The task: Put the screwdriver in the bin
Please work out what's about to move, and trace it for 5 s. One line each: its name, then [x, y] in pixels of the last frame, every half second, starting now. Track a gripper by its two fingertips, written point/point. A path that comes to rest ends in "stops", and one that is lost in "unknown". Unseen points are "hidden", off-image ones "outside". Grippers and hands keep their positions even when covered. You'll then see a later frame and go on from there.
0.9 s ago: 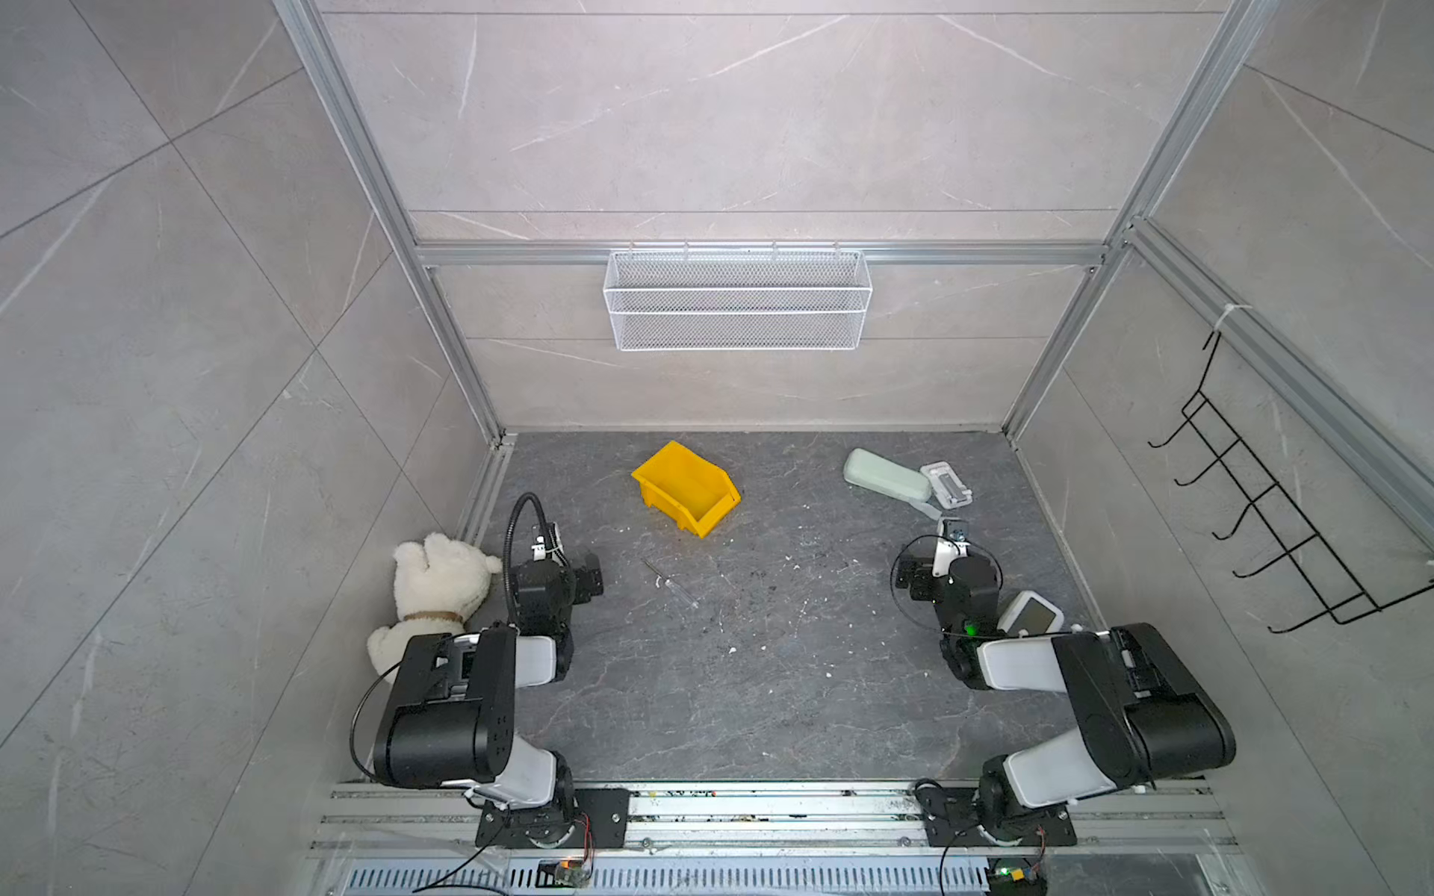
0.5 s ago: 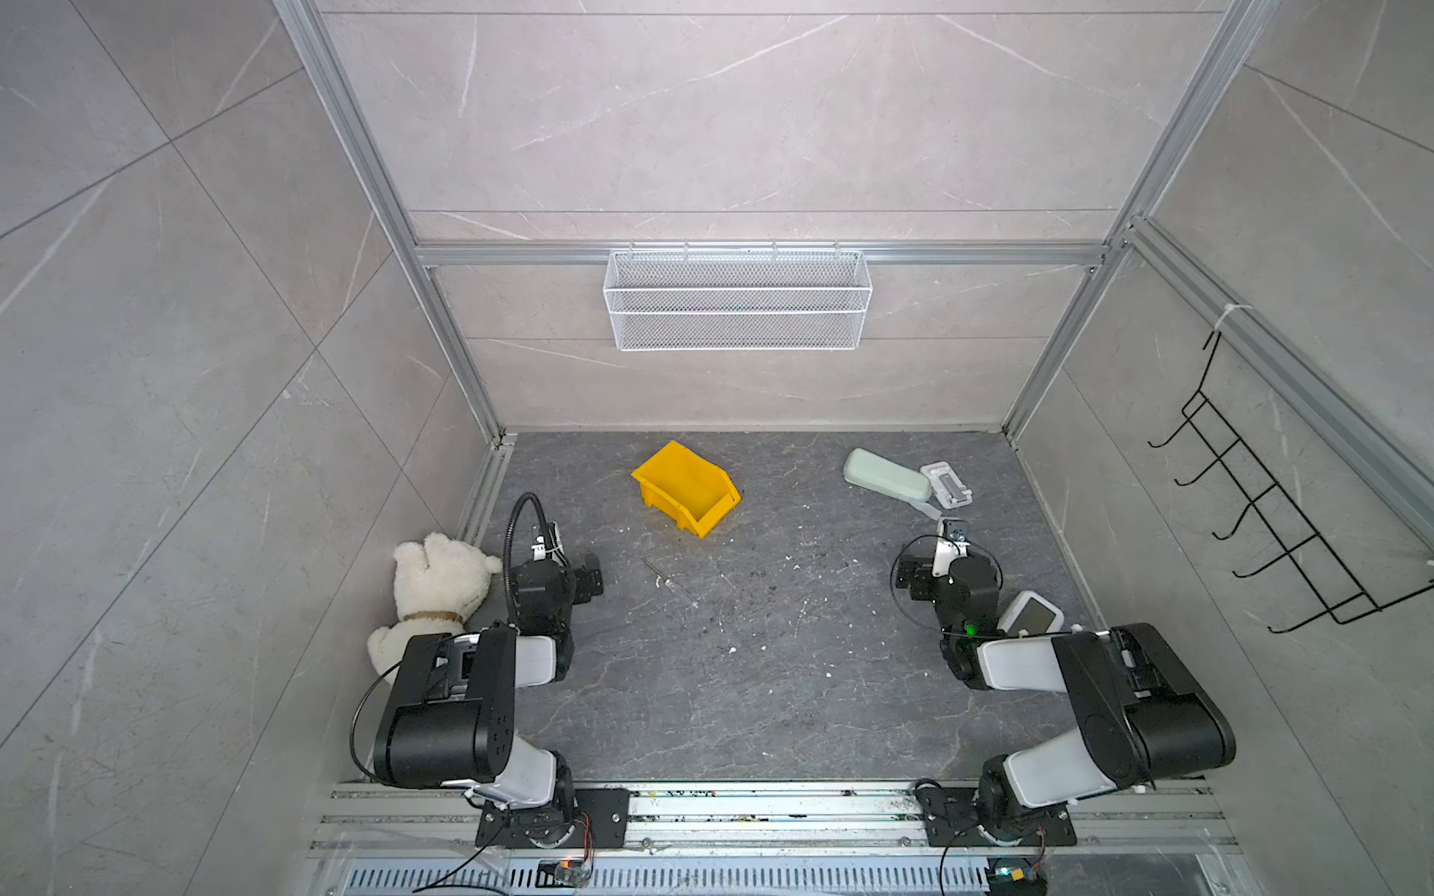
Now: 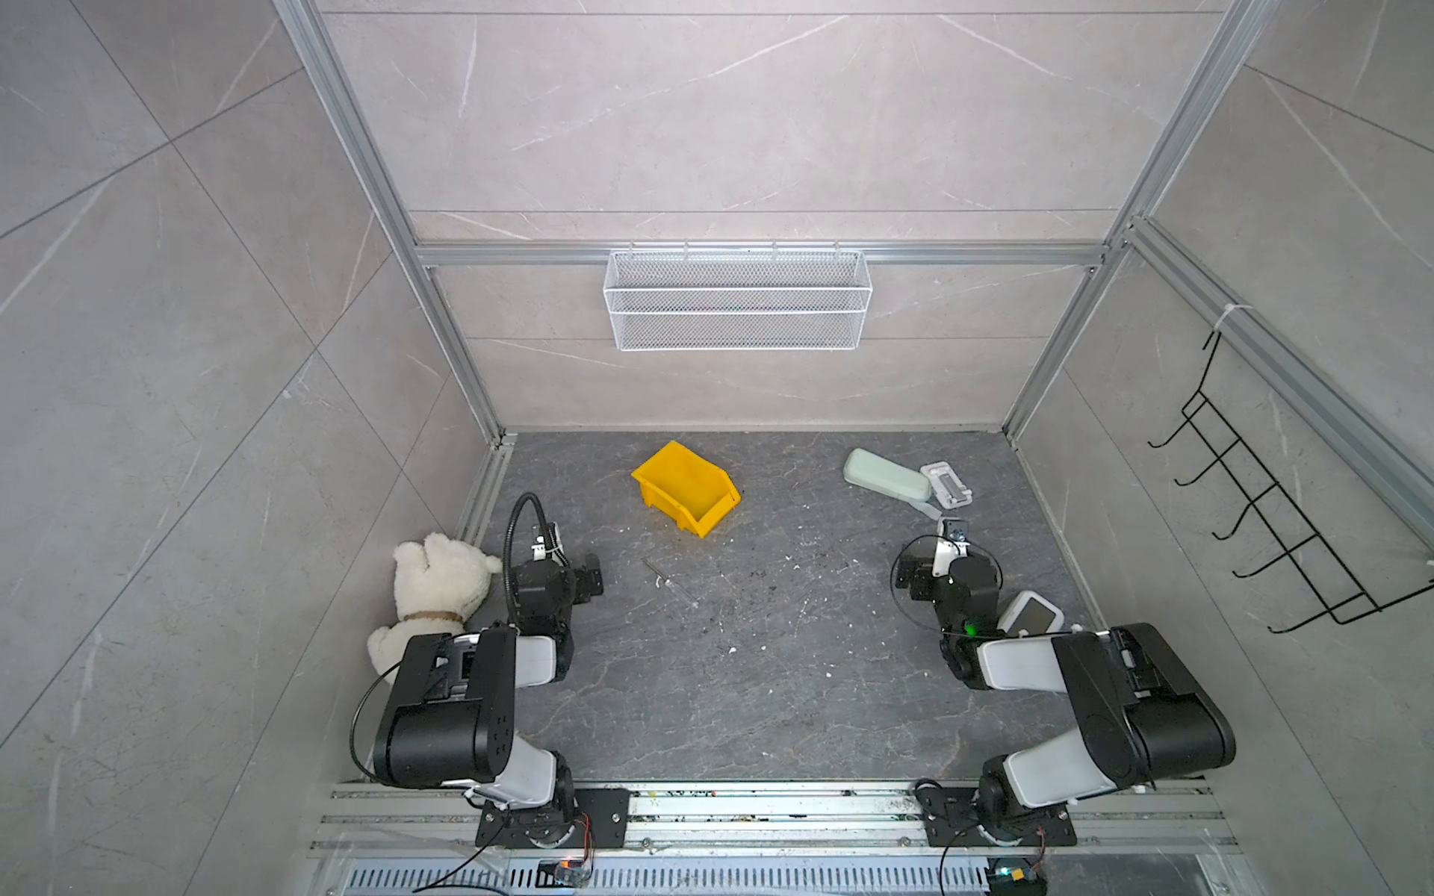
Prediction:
left gripper: [544, 562]/[589, 562] [551, 553]/[603, 553] [602, 546]/[655, 546] [637, 559]/[674, 573] [638, 582]/[662, 607] [654, 585]/[674, 609] [661, 591]/[672, 605] [669, 561]/[680, 573] [681, 510]/[690, 518] stops
right gripper: [903, 560]/[950, 560] [914, 547]/[964, 547] [894, 532]/[941, 528] [823, 590]/[865, 589] [790, 632]/[836, 621] [786, 638]/[834, 625] [786, 638]/[834, 625] [786, 630]/[835, 617] [781, 612]/[832, 602] stops

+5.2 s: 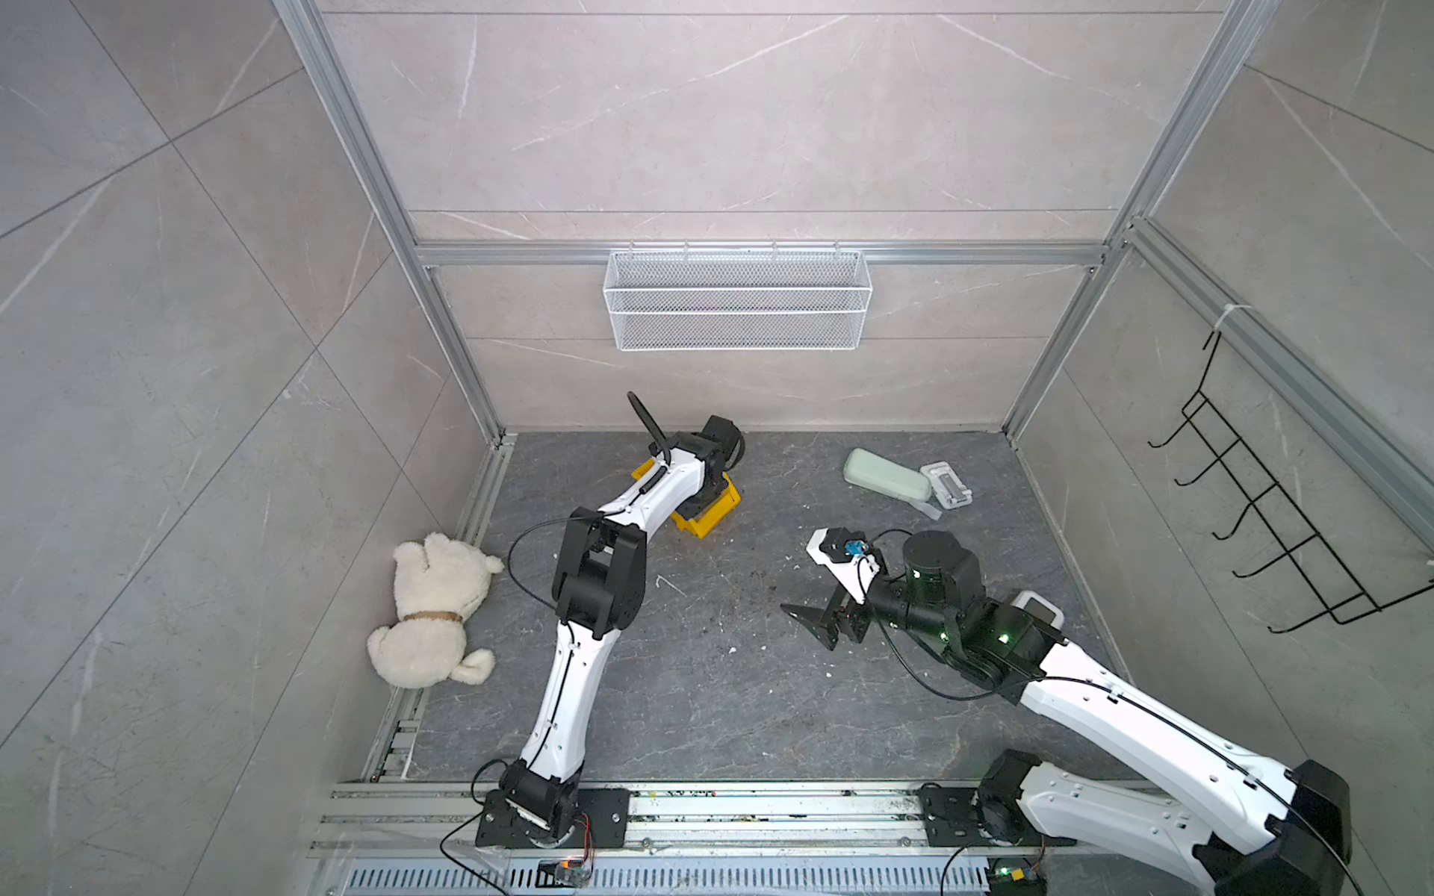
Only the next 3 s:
left gripper: [679, 500]/[697, 515] [674, 488]/[695, 502] [650, 477]/[681, 488] [596, 523]/[641, 531] [549, 571]/[601, 572] [542, 569]/[591, 569] [540, 565]/[588, 565]
right gripper: [780, 605]/[831, 596] [782, 605]/[831, 596] [784, 591]/[840, 587] [825, 575]/[878, 574] [876, 558]/[926, 558] [898, 561]/[945, 561] [903, 562]/[950, 562]

